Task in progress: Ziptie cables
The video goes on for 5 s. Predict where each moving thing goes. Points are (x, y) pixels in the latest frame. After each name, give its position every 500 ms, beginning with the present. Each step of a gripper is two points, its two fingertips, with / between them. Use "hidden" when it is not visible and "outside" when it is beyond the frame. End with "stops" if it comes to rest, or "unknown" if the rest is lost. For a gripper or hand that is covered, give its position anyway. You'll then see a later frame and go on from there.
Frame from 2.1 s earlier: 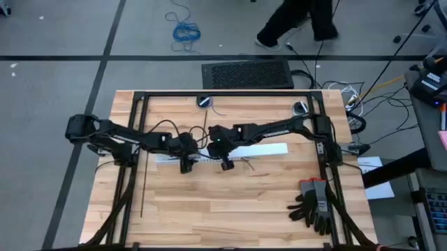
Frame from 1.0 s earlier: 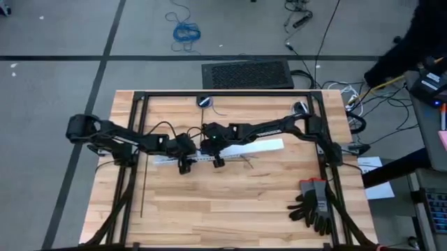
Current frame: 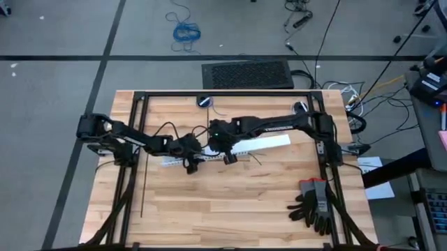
left gripper: (207, 158)/(205, 153) (207, 158)/(205, 153) (208, 157)/(207, 152) (209, 157)/(208, 152) (210, 156)/(209, 152) (210, 156)/(208, 152) (210, 156)/(208, 152) (207, 157)/(206, 153) (208, 161)/(208, 154) (198, 158)/(198, 150) (197, 159)/(197, 151)

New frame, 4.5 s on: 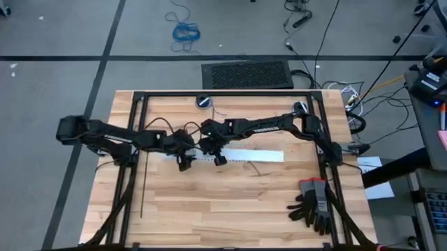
looped black zip tie: (251, 163) (252, 164) (252, 164) (252, 164) (253, 155) stops

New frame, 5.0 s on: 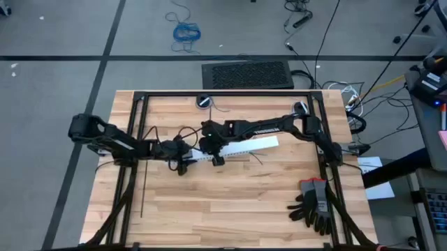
right gripper: (201, 150)/(201, 146) (199, 152)/(199, 148) (198, 153)/(198, 149) (198, 153)/(198, 149) (198, 153)/(198, 149) (196, 151)/(196, 148) (195, 151)/(195, 148) (192, 151)/(192, 147) (194, 151)/(194, 147) (192, 151)/(192, 148) (196, 150)/(196, 146)

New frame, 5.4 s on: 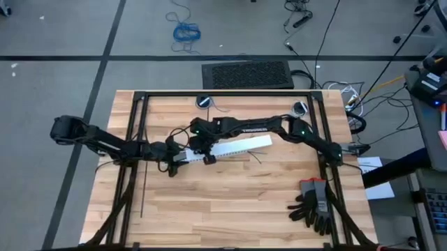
white slotted cable duct: (213, 151) (214, 150) (213, 151) (212, 151) (212, 152) (213, 152) (216, 153) (221, 154) (225, 155) (229, 156) (229, 159)
long black zip tie: (207, 131) (208, 130) (208, 131) (209, 131) (209, 132) (211, 132) (214, 132) (219, 133) (223, 134) (226, 135) (228, 137)
looped black zip tie: (251, 153) (251, 152) (252, 153) (252, 155) (252, 156) (253, 157) (256, 159) (261, 160) (265, 161) (268, 163) (270, 166)
left gripper: (189, 161)/(187, 154) (190, 161)/(188, 154) (188, 162)/(186, 154) (186, 162)/(185, 154) (184, 163)/(184, 154) (184, 161)/(185, 154) (187, 161)/(187, 154) (192, 161)/(192, 155) (197, 161)/(197, 156) (200, 162)/(200, 157) (201, 165)/(200, 159)
right gripper: (192, 149)/(192, 145) (193, 148)/(193, 144) (192, 149)/(192, 145) (191, 149)/(191, 146) (190, 150)/(190, 146) (191, 150)/(191, 146) (193, 150)/(193, 147) (196, 151)/(196, 148) (199, 152)/(199, 148) stops

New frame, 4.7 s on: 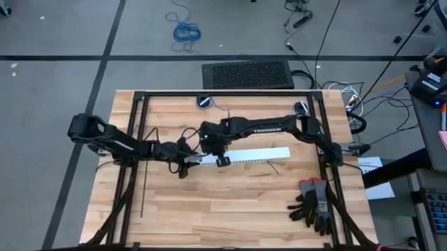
white slotted cable duct: (230, 157) (228, 161) (226, 165) (225, 162) (225, 161) (224, 161) (221, 161) (218, 161) (215, 161) stops
left gripper: (201, 162)/(201, 157) (200, 167)/(199, 160) (200, 171)/(198, 162) (196, 172)/(195, 162) (194, 173)/(193, 161) (197, 172)/(195, 161) (197, 172)/(195, 160) (197, 171)/(195, 160) (196, 171)/(194, 160) (193, 172)/(192, 160) (190, 172)/(188, 159)
right gripper: (204, 151)/(204, 148) (200, 154)/(200, 151) (197, 158)/(197, 154) stops

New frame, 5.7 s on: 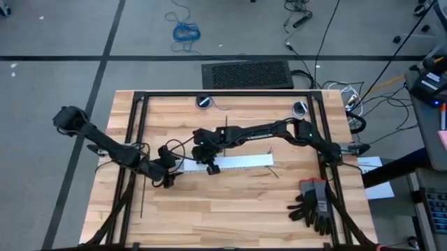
looped black zip tie: (269, 167) (270, 172) (272, 168) (272, 164) (272, 160) (271, 158) (271, 156) (271, 154) (270, 153) stops

